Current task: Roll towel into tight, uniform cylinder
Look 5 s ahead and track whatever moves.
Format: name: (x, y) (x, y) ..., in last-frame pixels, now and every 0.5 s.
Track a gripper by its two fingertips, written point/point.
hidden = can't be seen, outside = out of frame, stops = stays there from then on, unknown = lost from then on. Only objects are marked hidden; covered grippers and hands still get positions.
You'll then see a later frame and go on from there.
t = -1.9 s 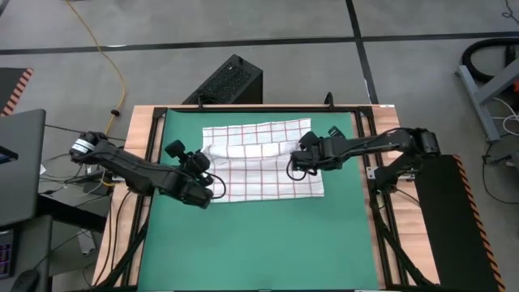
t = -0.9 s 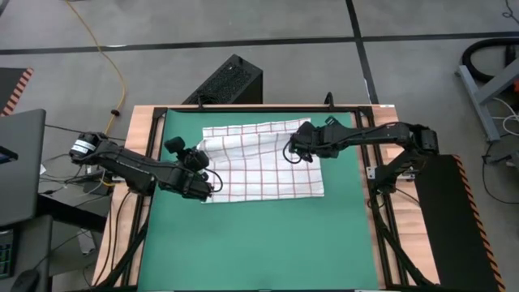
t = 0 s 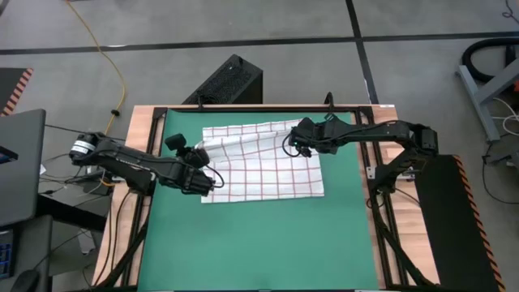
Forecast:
robot's left gripper: (191, 145)/(191, 145) (187, 144)/(187, 144) (187, 141)/(187, 141) (197, 161)/(197, 161) (198, 173)/(198, 173) (197, 173)/(197, 173) (200, 160)/(200, 160) (198, 162)/(198, 162) (198, 170)/(198, 170) (198, 172)/(198, 172) (199, 164)/(199, 164)
robot's right gripper: (314, 128)/(314, 128) (313, 128)/(314, 128) (313, 126)/(313, 125) (309, 139)/(309, 138) (312, 156)/(312, 155) (312, 154)/(312, 153) (315, 138)/(316, 137) (316, 134)/(316, 134) (316, 136)/(316, 136) (316, 138)/(317, 137) (319, 142)/(320, 142)

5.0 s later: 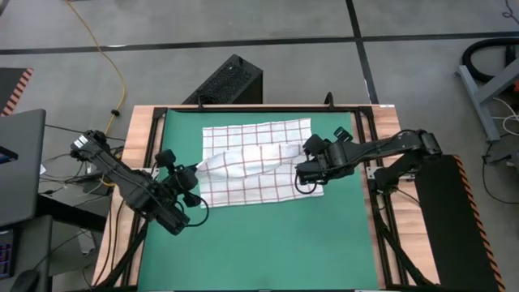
robot's left gripper: (199, 164)/(199, 164) (199, 160)/(199, 160) (199, 158)/(199, 158) (194, 150)/(194, 150) (195, 143)/(195, 143) (198, 138)/(198, 138) (202, 142)/(202, 142) (204, 140)/(204, 140) (205, 134)/(205, 134) (206, 129)/(206, 129) (209, 129)/(209, 129)
robot's right gripper: (319, 142)/(320, 142) (317, 140)/(317, 140) (314, 137)/(314, 137) (311, 128)/(311, 128) (311, 123)/(312, 123) (312, 123)/(312, 123) (308, 120)/(308, 120) (308, 119)/(308, 119) (307, 116)/(307, 116) (306, 124)/(306, 124) (308, 123)/(309, 122)

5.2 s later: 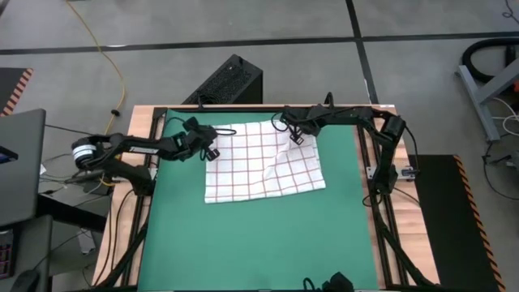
robot's right gripper: (308, 123)/(309, 123) (306, 124)/(309, 122) (310, 130)/(316, 124) (312, 153)/(318, 148) (306, 152)/(312, 148) (308, 152)/(309, 151) (312, 152)/(313, 152) (316, 153)/(318, 151) (324, 158)/(326, 156) (317, 152)/(324, 148) (301, 158)/(307, 151)

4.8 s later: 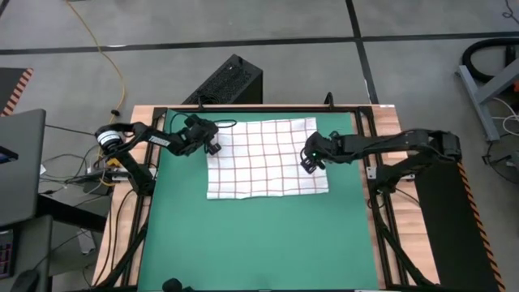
robot's left gripper: (210, 129)/(210, 129) (208, 124)/(208, 124) (209, 123)/(211, 126) (209, 164)/(209, 168) (217, 183)/(217, 189) (218, 189)/(218, 194) (216, 188)/(216, 194) (215, 188)/(215, 193) (210, 192)/(210, 198) stops
robot's right gripper: (307, 153)/(314, 147) (293, 165)/(298, 157) (291, 175)/(296, 166) (299, 200)/(300, 189) (315, 200)/(316, 189) (316, 198)/(316, 189) (314, 194)/(315, 185) (314, 189)/(316, 181) (316, 196)/(317, 189) (317, 195)/(318, 188) (313, 200)/(315, 188)

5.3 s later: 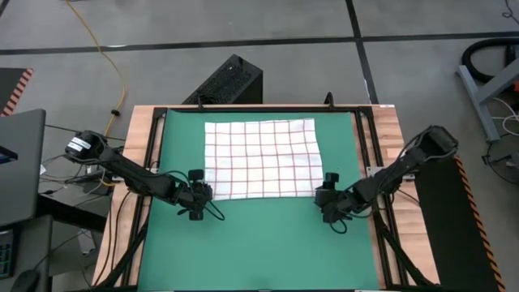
white towel with red checks: (262, 160) (261, 160) (262, 160) (262, 160) (262, 160) (262, 158) (262, 155) (262, 153) (262, 132) (261, 110) (261, 102)
robot's left gripper: (207, 191)/(207, 196) (207, 191)/(207, 196) (209, 186)/(209, 192) (210, 194)/(209, 199) (209, 193)/(208, 199) (208, 192)/(207, 197) (207, 186)/(207, 186) (208, 166)/(208, 166) (196, 135)/(196, 135) (180, 99)/(180, 99) (194, 72)/(194, 72)
robot's right gripper: (313, 203)/(315, 189) (316, 197)/(318, 189) (317, 195)/(317, 194) (316, 195)/(317, 194) (316, 195)/(316, 194) (316, 195)/(316, 194) (314, 195)/(315, 195) (311, 172)/(311, 172) (319, 142)/(319, 142) (332, 99)/(332, 99) (330, 78)/(330, 78)

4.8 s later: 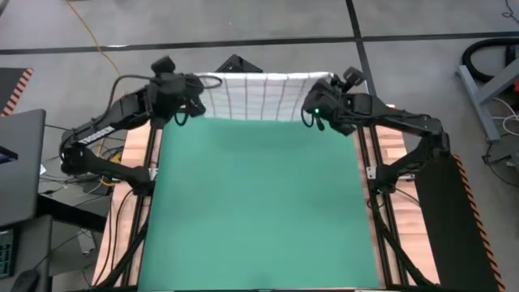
white towel with red checks: (261, 96) (259, 114) (268, 157) (268, 179) (268, 180) (267, 182) (267, 187) stops
robot's left gripper: (192, 71)/(192, 71) (203, 113)/(203, 113) (207, 171)/(207, 171) (210, 207)/(210, 207) (207, 208)/(207, 208) (206, 214)/(206, 214) (205, 218)/(205, 225) (218, 215)/(218, 221) (213, 223)/(213, 231) (205, 220)/(206, 227) (204, 222)/(204, 222)
robot's right gripper: (333, 77)/(333, 77) (322, 112)/(322, 112) (318, 179)/(318, 179) (313, 213)/(313, 213) (317, 219)/(317, 219) (320, 224)/(320, 224) (320, 224)/(320, 224) (320, 224)/(320, 224) (321, 225)/(321, 225) (321, 226)/(321, 226) (323, 231)/(323, 228)

